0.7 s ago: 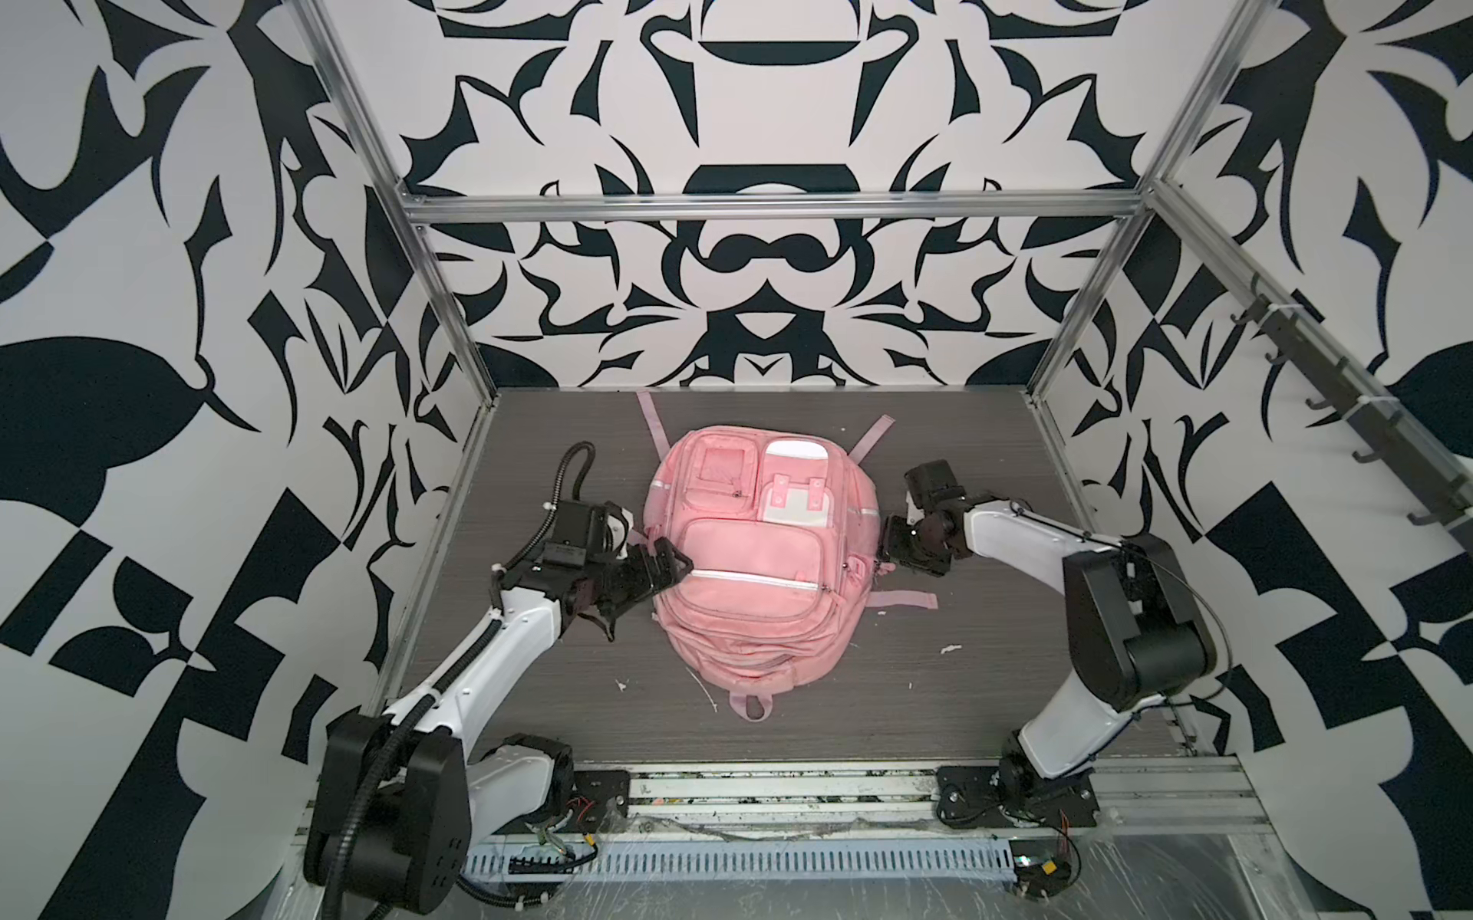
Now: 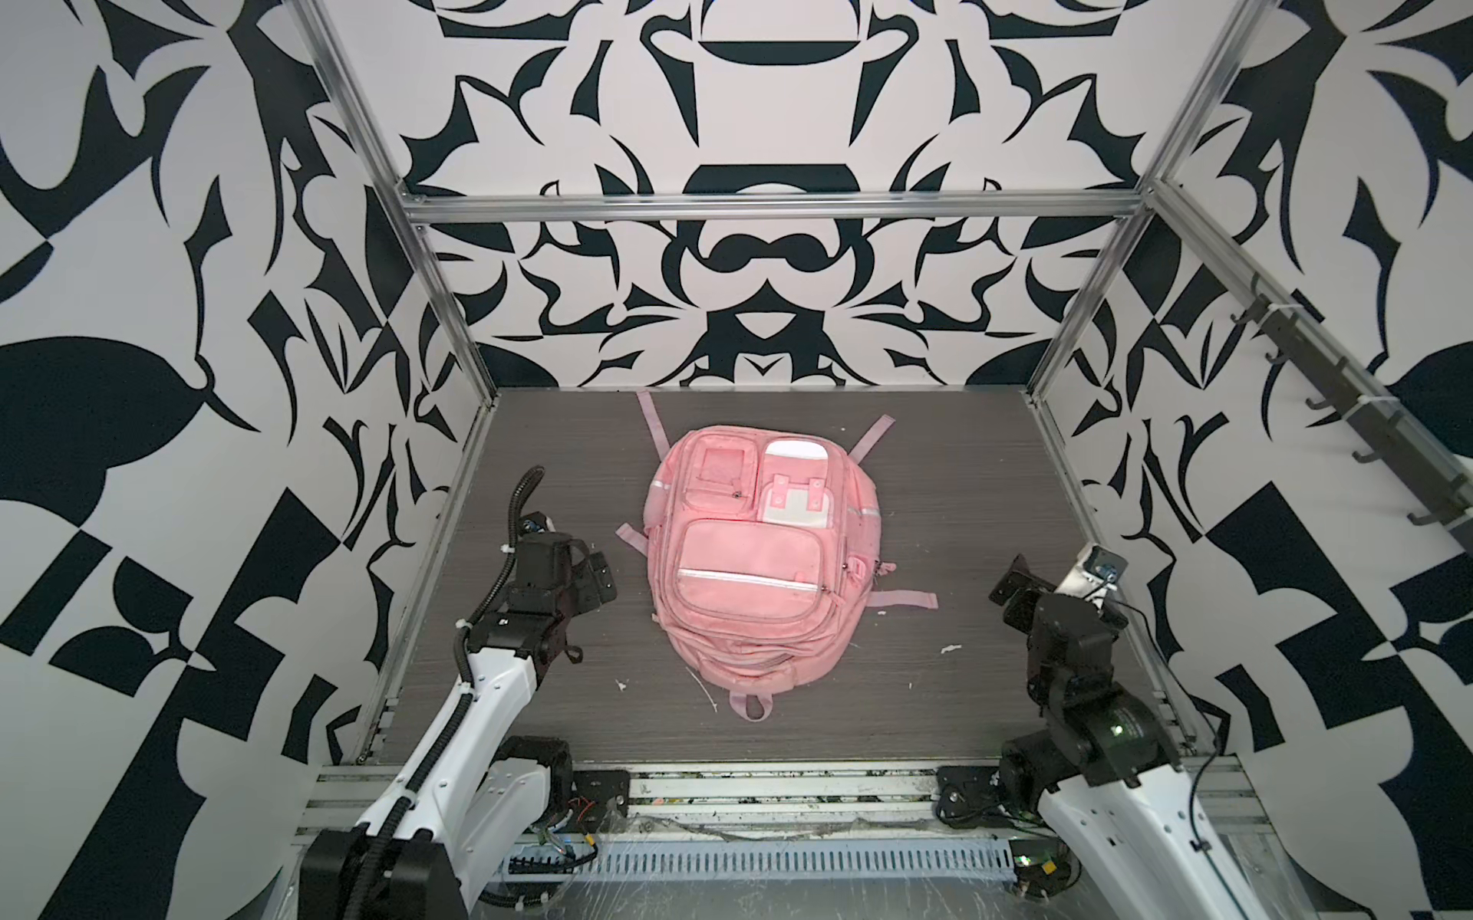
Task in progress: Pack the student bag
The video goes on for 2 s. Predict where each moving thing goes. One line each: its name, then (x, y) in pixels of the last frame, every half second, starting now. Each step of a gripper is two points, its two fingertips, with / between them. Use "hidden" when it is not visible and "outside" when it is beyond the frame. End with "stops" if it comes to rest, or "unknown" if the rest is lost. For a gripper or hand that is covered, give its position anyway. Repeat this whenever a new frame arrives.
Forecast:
robot's left gripper: (541, 587)/(600, 566) (548, 563)/(607, 557) (561, 514)/(617, 513) stops
robot's right gripper: (1015, 559)/(1083, 592) (990, 574)/(1057, 596) (969, 536)/(1031, 554) (961, 532)/(1020, 546) (938, 530)/(996, 536)

